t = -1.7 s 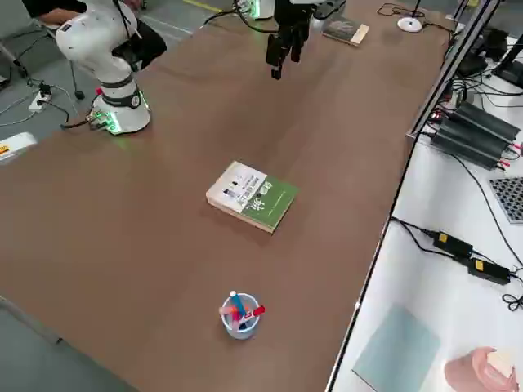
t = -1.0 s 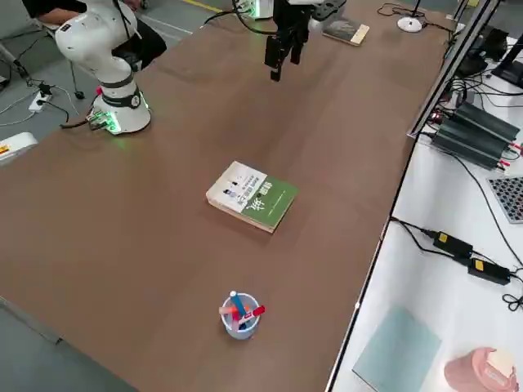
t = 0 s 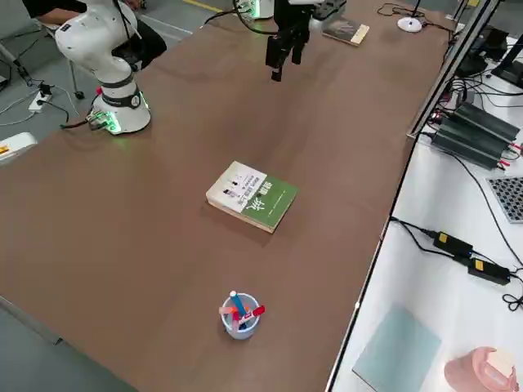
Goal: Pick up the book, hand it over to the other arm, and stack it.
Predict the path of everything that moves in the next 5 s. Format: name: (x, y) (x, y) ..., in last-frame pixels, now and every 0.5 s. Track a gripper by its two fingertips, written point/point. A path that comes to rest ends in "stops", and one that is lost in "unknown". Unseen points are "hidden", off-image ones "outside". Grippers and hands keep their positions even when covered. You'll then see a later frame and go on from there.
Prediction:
robot's left gripper: outside outside outside outside outside outside (353, 2)/(361, 1) (352, 6)/(359, 6) (350, 10)/(358, 10) (349, 12)/(357, 14) (351, 14)/(358, 16)

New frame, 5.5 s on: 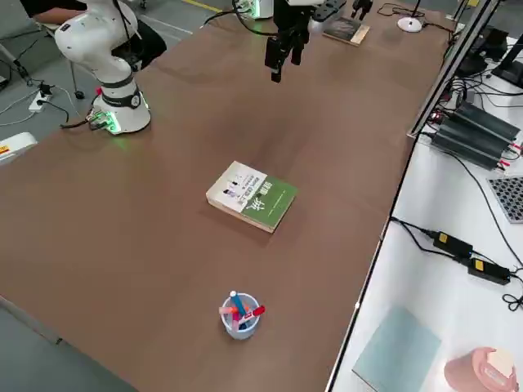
robot's left gripper: (354, 15)/(361, 18) (357, 15)/(364, 18) (360, 16)/(365, 19) (361, 18)/(366, 22) (361, 19)/(365, 23) (361, 20)/(365, 24) (361, 22)/(366, 27) stops

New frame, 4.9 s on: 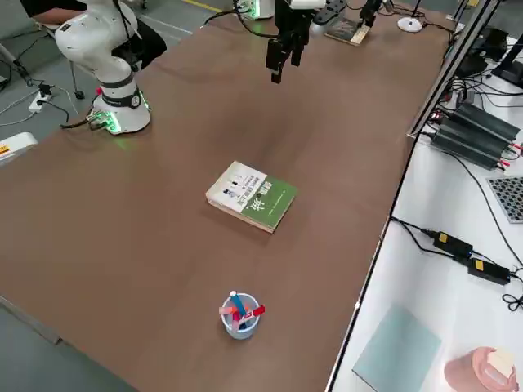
dark book with cream band: (346, 30) (346, 30) (346, 30) (346, 30) (345, 31) (344, 31) (344, 30) (344, 29) (345, 27) (347, 19) (349, 11)
robot's left gripper: (361, 25)/(365, 30) (360, 24)/(364, 30) (359, 23)/(363, 30) (359, 24)/(362, 30) (359, 25)/(361, 30) (358, 27)/(359, 30) (358, 26)/(358, 26) (358, 25)/(358, 25) (360, 19)/(360, 19) (365, 9)/(365, 9) outside

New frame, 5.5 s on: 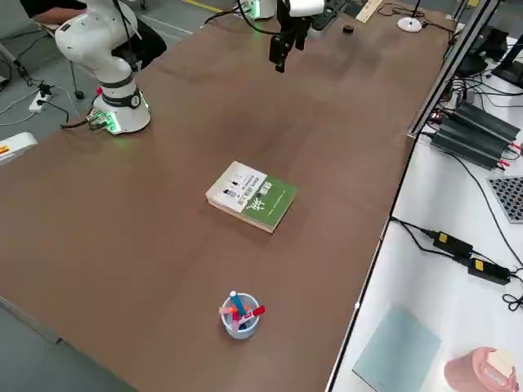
dark book with cream band: (351, 2) (349, 3) (348, 4) (346, 5) (345, 6) (343, 8) (340, 11) (336, 15) (333, 17) stops
robot's left gripper: outside outside outside outside outside (366, 0)/(366, 1) (363, 3)/(362, 4) (360, 5)/(360, 5) (358, 8)/(358, 8) stops
robot's right gripper: (281, 69)/(299, 49) (279, 66)/(297, 43) (282, 59)/(300, 34) (287, 58)/(304, 30) (289, 63)/(303, 33) (290, 63)/(301, 35) (283, 65)/(296, 41) (280, 60)/(293, 36) (282, 61)/(291, 35) (282, 63)/(290, 37) (288, 56)/(296, 31)

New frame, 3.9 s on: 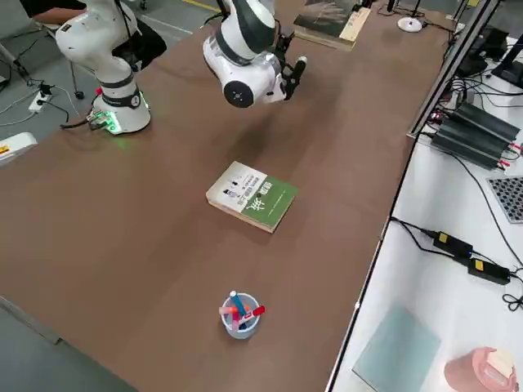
robot's right gripper: (281, 60)/(292, 35) (282, 63)/(290, 37) (287, 58)/(295, 33) (292, 52)/(299, 27) (299, 54)/(306, 29) (305, 49)/(312, 26) (306, 46)/(313, 22) (308, 43)/(315, 19) (312, 38)/(319, 15) (315, 32)/(320, 19) (317, 28)/(319, 24)

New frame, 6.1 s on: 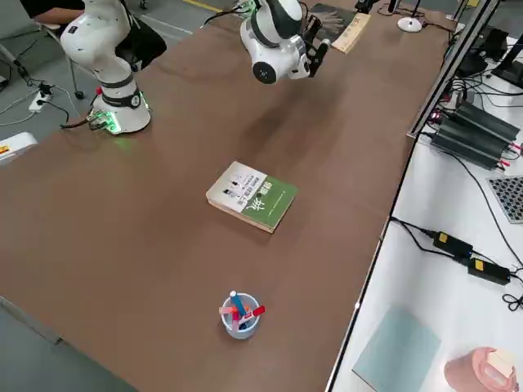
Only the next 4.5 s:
dark book with cream band: (330, 27) (325, 38) (320, 49) (313, 64) (297, 94) (281, 123) (272, 137) (263, 150) (256, 162) (251, 174)
robot's left gripper: (361, 5)/(359, 13) (362, 2)/(360, 13) outside/(362, 13) (367, 2)/(365, 17) (377, 4)/(376, 18) (376, 3)/(375, 15) outside/(381, 5) (376, 2)/(384, 5) outside outside
robot's right gripper: (318, 28)/(320, 24) (318, 33)/(320, 30) (316, 40)/(318, 36) (299, 59)/(301, 55) (284, 83)/(286, 79) (266, 118)/(268, 114) (251, 141)/(254, 138) (247, 148)/(249, 144) (244, 158)/(247, 153) (238, 172)/(240, 168)

